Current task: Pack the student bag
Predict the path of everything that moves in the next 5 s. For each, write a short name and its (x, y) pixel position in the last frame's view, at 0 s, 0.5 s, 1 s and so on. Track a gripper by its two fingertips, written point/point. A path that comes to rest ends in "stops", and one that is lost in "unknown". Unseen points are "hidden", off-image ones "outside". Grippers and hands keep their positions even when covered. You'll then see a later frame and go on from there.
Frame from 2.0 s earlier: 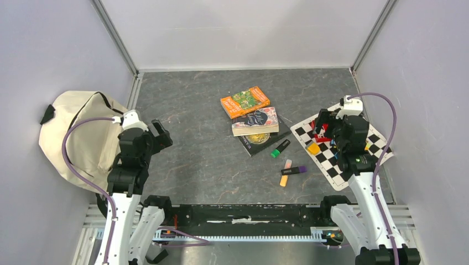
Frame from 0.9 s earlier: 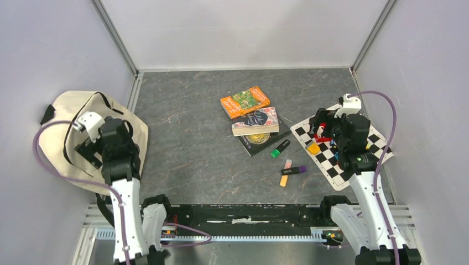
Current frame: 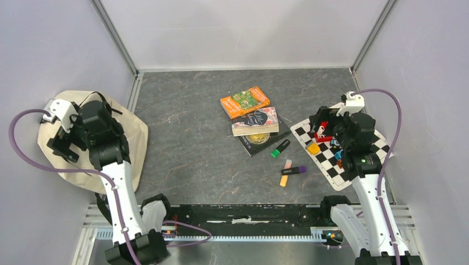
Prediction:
cream backpack: (92, 141) (93, 141) (109, 129) (158, 112) (199, 147) (199, 151) (199, 152) (206, 144) (212, 136) stops
robot's left gripper: (54, 152)/(67, 127) (58, 151)/(73, 129) (88, 123)/(88, 123) (154, 101)/(154, 101) (174, 118)/(174, 118) (177, 125)/(177, 125) (177, 127)/(177, 127) (159, 134)/(180, 136) (160, 131)/(181, 132) (185, 123)/(203, 127) (235, 134)/(251, 144)
robot's right gripper: (311, 116)/(333, 116) (311, 114)/(333, 114) (312, 115)/(335, 115) (307, 118)/(328, 116) (274, 129)/(289, 118) (244, 154)/(253, 137) (239, 148)/(241, 144) (247, 134)/(247, 134) (253, 128)/(253, 128) stops

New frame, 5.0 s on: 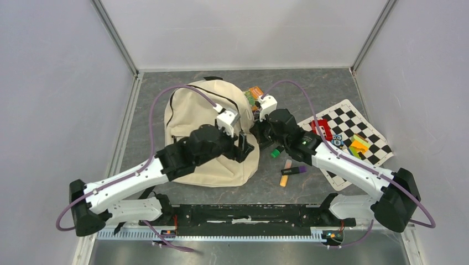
cream backpack: (212, 135) (212, 134) (211, 136) (209, 137) (208, 139) (206, 149) (205, 160) (203, 171) stops
robot's left gripper: (239, 137)/(253, 146) (238, 142)/(246, 144) (241, 143)/(241, 143) (233, 134)/(233, 134) (227, 128)/(227, 128) (218, 112)/(218, 112) (230, 137)/(230, 137) (232, 149)/(232, 149) (231, 151)/(231, 151) stops
robot's right gripper: (251, 129)/(251, 129) (251, 128)/(251, 128) (251, 129)/(251, 129) (247, 136)/(247, 136) (241, 142)/(241, 142) (233, 155)/(233, 155) (243, 154)/(253, 140) (236, 158)/(239, 147) (231, 158)/(233, 151) stops

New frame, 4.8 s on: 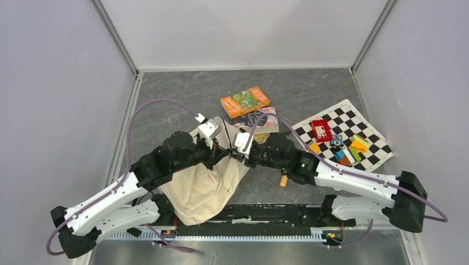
cream backpack: (204, 172) (204, 172) (202, 171) (203, 171) (203, 173) (206, 176) (209, 178) (211, 178) (213, 180) (215, 181) (219, 185)
robot's left gripper: (229, 152)/(229, 152) (228, 152)/(228, 152) (223, 150)/(238, 163) (238, 160)/(241, 163) (241, 165)/(241, 165) (243, 177)/(243, 177) (237, 179)/(246, 187) (234, 164)/(249, 166) (237, 159)/(250, 159) (250, 160)/(250, 160) (251, 175)/(251, 175)
robot's right gripper: (229, 155)/(231, 150) (229, 151)/(229, 150) (235, 147)/(235, 147) (237, 148)/(237, 148) (239, 147)/(239, 147) (243, 139)/(243, 139) (245, 138)/(245, 138) (247, 141)/(247, 141) (247, 143)/(247, 143) (249, 143)/(249, 143) (252, 140)/(252, 140)

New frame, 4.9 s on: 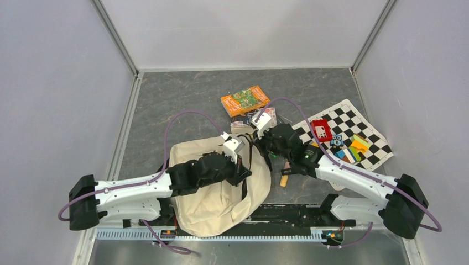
robot's left gripper: (251, 173)/(251, 173) (246, 185)/(247, 185) (241, 170)/(252, 174) (241, 161)/(257, 163) (240, 160)/(255, 160) (242, 163)/(256, 164) (248, 163)/(258, 163) (257, 163)/(257, 163) (246, 169)/(246, 169) (234, 171)/(234, 171) (218, 171)/(218, 171)
robot's right gripper: (251, 140)/(251, 140) (250, 142)/(250, 142) (250, 145)/(250, 145) (251, 145)/(251, 145) (251, 145)/(251, 145) (252, 146)/(252, 146) (252, 146)/(252, 146) (253, 146)/(253, 146) (247, 146)/(247, 146) (240, 145)/(240, 145) (233, 146)/(233, 146)

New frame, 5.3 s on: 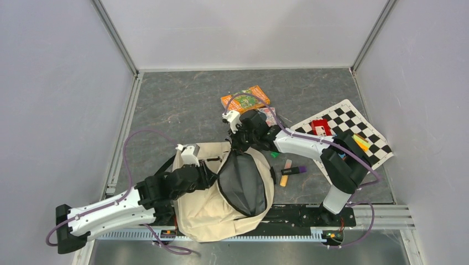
cream backpack: (224, 191) (224, 191) (222, 191) (220, 192) (218, 192) (218, 192) (218, 190) (213, 173) (208, 158) stops
robot's left gripper: (214, 175)/(218, 175) (219, 172)/(235, 170) (232, 173)/(235, 173) (227, 169)/(227, 169) (219, 178)/(219, 178) (219, 174)/(219, 174) (217, 164)/(217, 164) (203, 140)/(203, 140) (176, 129)/(176, 129) (185, 132)/(185, 132) (188, 135)/(188, 135)
robot's right gripper: (233, 146)/(233, 146) (236, 146)/(236, 146) (238, 144)/(238, 144) (229, 144)/(229, 144) (220, 150)/(220, 150) (219, 145)/(221, 142) (246, 145)/(260, 132) (261, 150)/(261, 150) (264, 151)/(264, 151) (259, 152)/(271, 146) (264, 121)/(282, 116)

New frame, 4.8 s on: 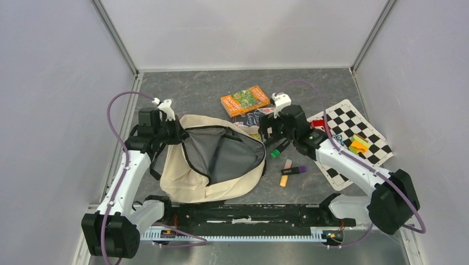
orange and green book: (245, 101) (245, 101) (245, 101) (244, 101) (243, 100) (252, 94) (257, 101) (248, 147) (239, 156) (227, 150) (221, 156)
robot's left gripper: (188, 135)/(188, 135) (189, 133)/(189, 133) (188, 133)/(188, 133) (188, 134)/(188, 134) (188, 134)/(188, 134) (188, 134)/(188, 134) (188, 135)/(188, 135) (188, 134)/(188, 134) (193, 132)/(193, 132) (197, 130)/(197, 130) (197, 129)/(197, 129)
robot's right gripper: (260, 130)/(278, 123) (269, 112)/(285, 112) (260, 96)/(273, 99) (257, 98)/(267, 103) (255, 98)/(261, 101) (263, 95)/(265, 96) (280, 91)/(282, 91) (257, 145)/(259, 144) (255, 151)/(257, 150) (240, 144)/(242, 144) (234, 155)/(236, 155)

